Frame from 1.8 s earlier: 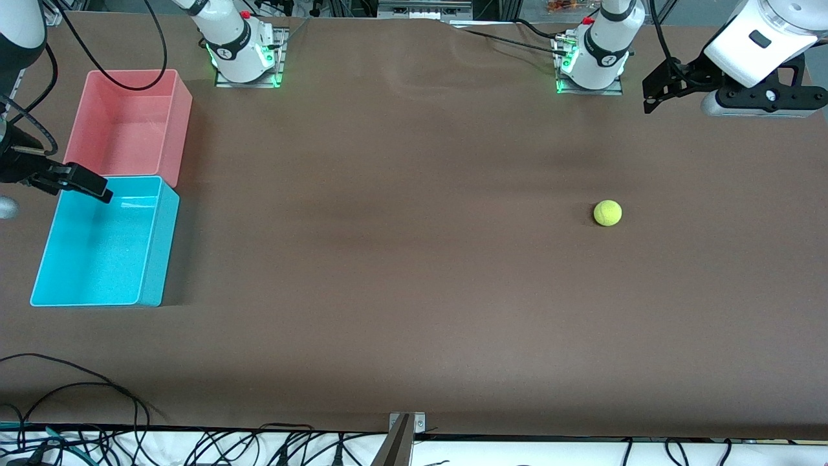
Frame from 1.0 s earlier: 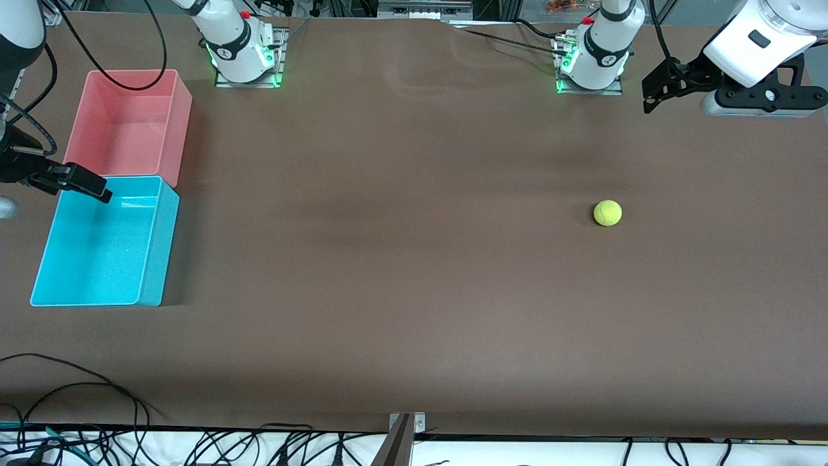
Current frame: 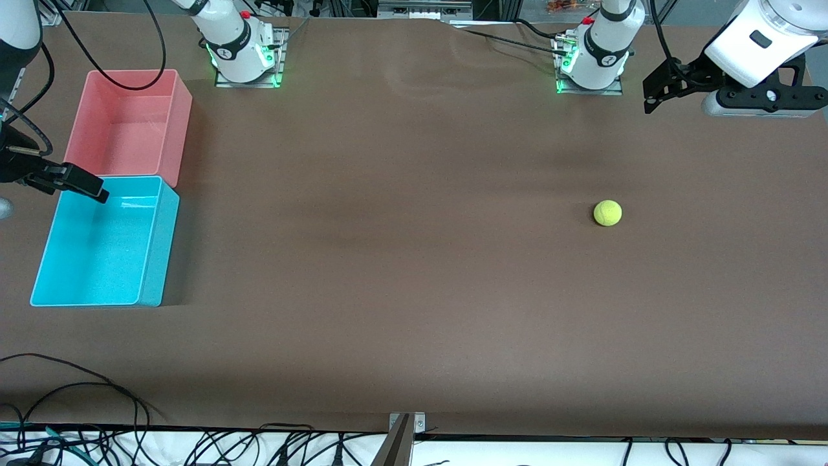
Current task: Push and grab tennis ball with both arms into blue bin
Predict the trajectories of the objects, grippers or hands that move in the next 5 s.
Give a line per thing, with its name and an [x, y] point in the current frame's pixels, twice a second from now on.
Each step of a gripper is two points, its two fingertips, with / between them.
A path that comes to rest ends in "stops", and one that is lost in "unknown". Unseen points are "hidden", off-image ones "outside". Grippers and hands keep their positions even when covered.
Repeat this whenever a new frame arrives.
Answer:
robot's left gripper: [650, 107]/[704, 108] [651, 107]/[705, 109] [651, 110]/[706, 111] [663, 100]/[719, 100] [662, 103]/[715, 103] [666, 124]/[715, 120] [642, 149]/[686, 146] [631, 162]/[671, 158] [639, 161]/[679, 160] [631, 165]/[666, 164] [637, 162]/[647, 167]

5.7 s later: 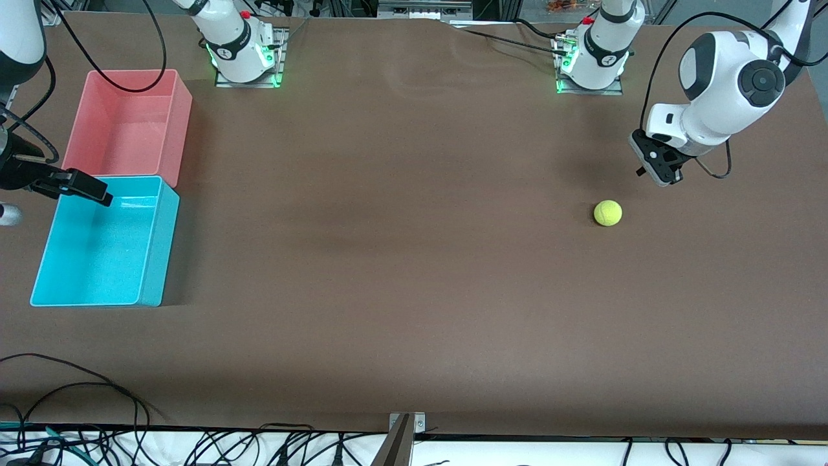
yellow tennis ball: [608, 212] [608, 212] [608, 212] [608, 212] [608, 212] [576, 218] [519, 228] [424, 240] [340, 246] [271, 246] [215, 241]
robot's left gripper: [642, 172]/[642, 172] [644, 190]/[644, 190] [635, 205]/[635, 205] [634, 207]/[634, 207] [634, 210]/[634, 210] [628, 210]/[628, 211] [552, 214]/[552, 215] [575, 213]/[580, 221] [588, 195]/[606, 224] [608, 184]/[632, 213] [629, 163]/[657, 194]
robot's right gripper: [60, 194]/[107, 201] [60, 195]/[107, 201] [62, 195]/[109, 202] [63, 196]/[109, 202] [63, 196]/[110, 202] [64, 196]/[111, 202] [67, 196]/[113, 202] [98, 209]/[142, 213] [151, 249]/[191, 250] [178, 289]/[214, 291] [188, 283]/[224, 282]

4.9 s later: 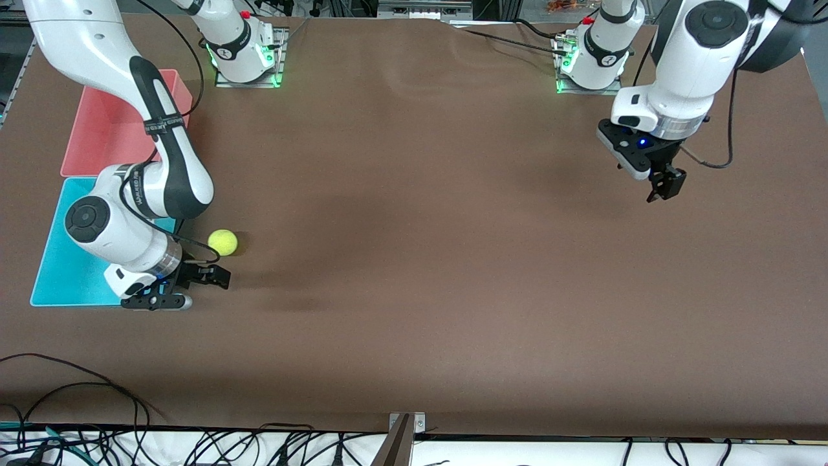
yellow tennis ball: [222, 242] [181, 234] hidden hidden hidden hidden [189, 232] [187, 232] [186, 231] [186, 231] [175, 228]
robot's left gripper: [624, 168]/[651, 199] [654, 138]/[689, 169] [679, 104]/[726, 131] [691, 81]/[743, 103] [678, 72]/[732, 91] [705, 75]/[758, 88] [710, 76]/[765, 89] [698, 107]/[750, 121] [696, 113]/[748, 127] stops
robot's right gripper: [188, 285]/[224, 285] [189, 282]/[225, 275] [187, 286]/[215, 258] [198, 267]/[218, 236] [193, 255]/[206, 223] [188, 252]/[199, 221] [181, 249]/[191, 218] [186, 247]/[195, 218] [186, 247]/[195, 219] [185, 244]/[191, 223] [179, 246]/[185, 224]

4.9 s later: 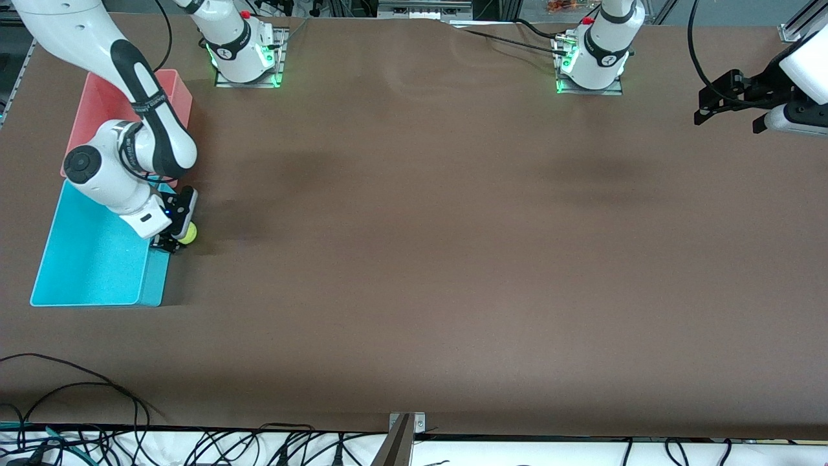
yellow tennis ball: [184, 232] [134, 213] [83, 194] [95, 196] [97, 203] [109, 212] stops
robot's left gripper: [698, 118]/[752, 126] [698, 119]/[751, 127] [697, 119]/[750, 127] [697, 119]/[750, 127] [696, 119]/[749, 127] [696, 119]/[749, 127] [694, 118]/[747, 126] [691, 117]/[745, 126] [690, 117]/[743, 126] [680, 115]/[733, 125] [680, 115]/[734, 125]
robot's right gripper: [182, 246]/[188, 225] [151, 233]/[157, 209] [85, 209]/[93, 185] [97, 210]/[105, 188] [101, 217]/[108, 195] [102, 225]/[113, 198] [93, 233]/[104, 201] [76, 241]/[90, 205] [78, 240]/[96, 203] [83, 225]/[112, 193] [84, 192]/[126, 182]

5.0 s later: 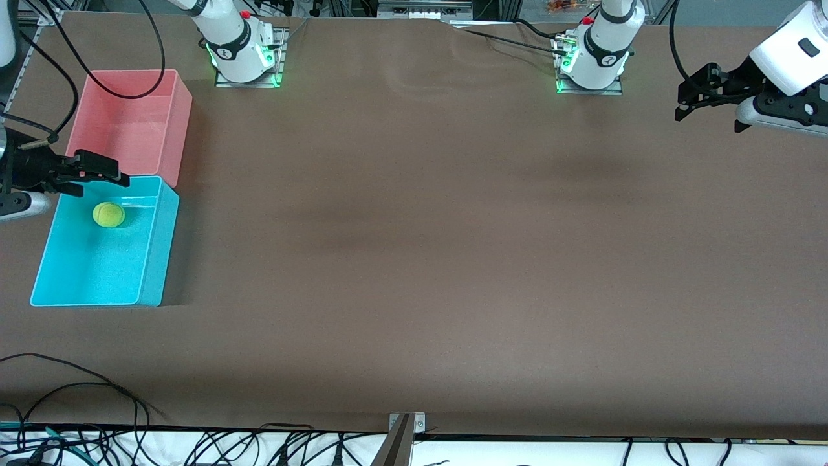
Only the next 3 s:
robot's right gripper: [84, 192]/[126, 182] [93, 178]/[139, 183] [44, 180]/[87, 190] [18, 159]/[63, 168] [38, 160]/[83, 170] [48, 164]/[96, 169] [49, 165]/[97, 169]

